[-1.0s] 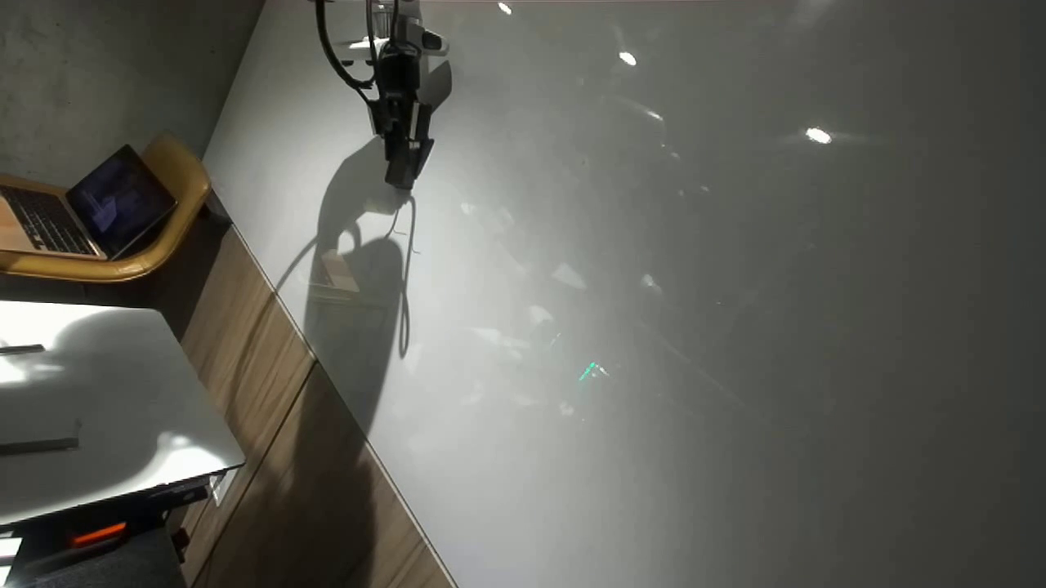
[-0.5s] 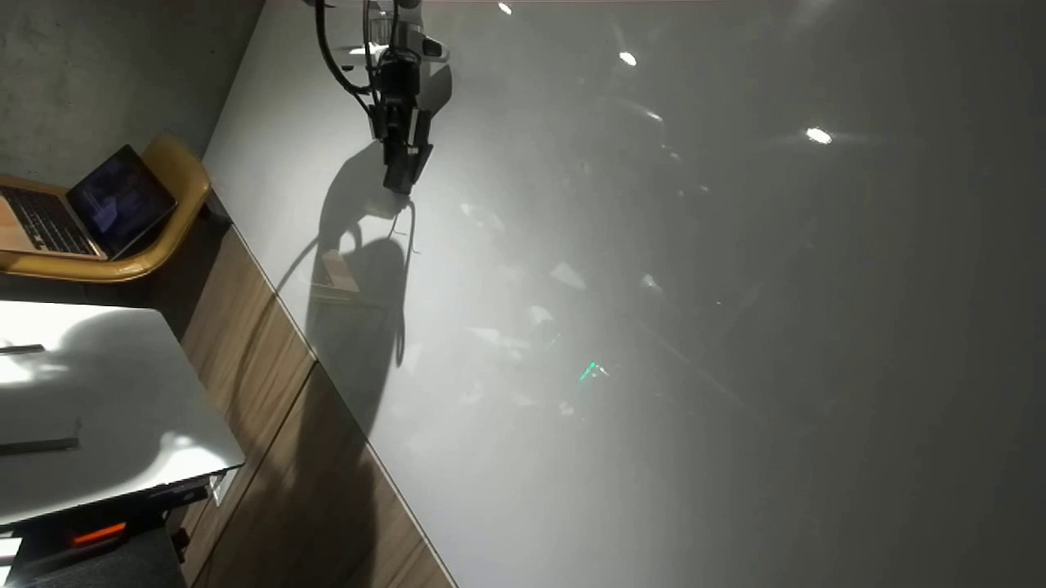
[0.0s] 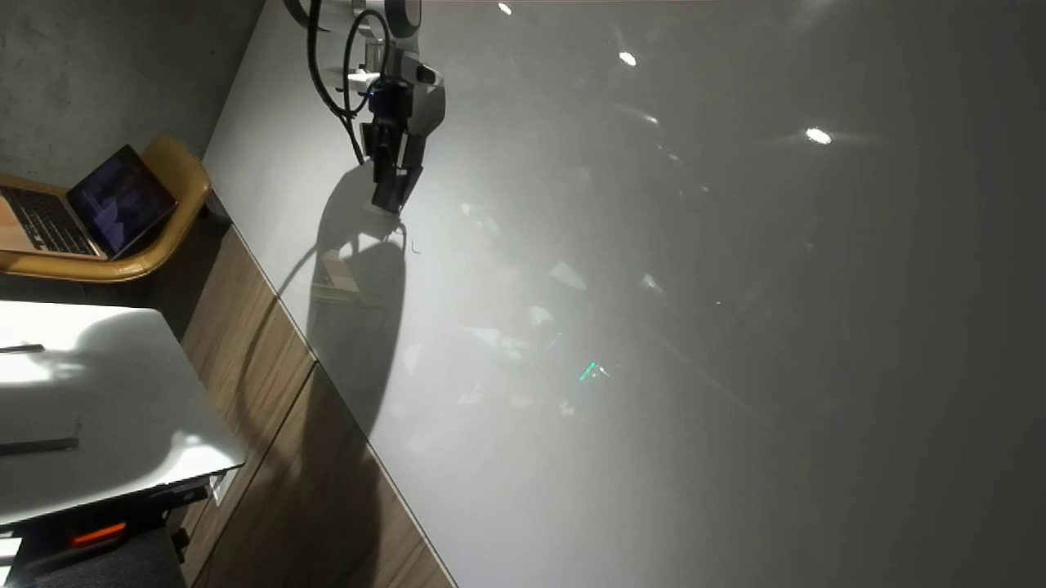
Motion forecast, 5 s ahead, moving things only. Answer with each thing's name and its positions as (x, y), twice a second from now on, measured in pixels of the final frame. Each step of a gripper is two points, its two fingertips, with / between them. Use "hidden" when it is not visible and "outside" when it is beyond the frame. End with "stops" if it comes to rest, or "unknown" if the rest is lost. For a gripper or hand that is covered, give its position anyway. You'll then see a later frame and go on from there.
black whiteboard eraser: (394, 183) (384, 195) (380, 213) (389, 237) (411, 262) (404, 282) (343, 291) (287, 289) (233, 294) (196, 306) (184, 316)
gripper: (398, 189)/(381, 184) (386, 204)/(371, 198) (381, 220)/(366, 212) (388, 249)/(373, 240) (411, 277)/(396, 267) (430, 293)/(414, 283) (363, 310)/(347, 296) (287, 292)/(270, 275) (242, 310)/(224, 287) (194, 316)/(178, 288) (183, 337)/(168, 309)

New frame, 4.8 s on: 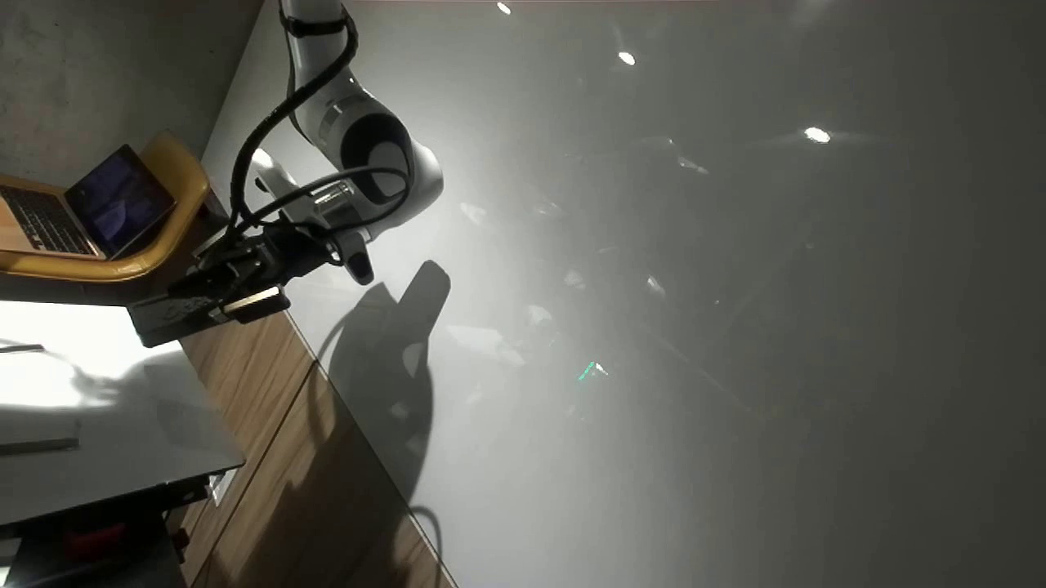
black whiteboard eraser: (185, 312) (184, 323) (183, 334) (177, 338) (168, 340) stops
gripper: (186, 327)/(171, 299) (179, 351)/(164, 323) (179, 356)/(165, 328) (180, 353)/(165, 323) (168, 354)/(151, 322) (179, 361)/(152, 311) (221, 348)/(184, 305) (306, 262)/(257, 233) (372, 186)/(324, 164) (386, 181)/(350, 161) (379, 181)/(345, 161)

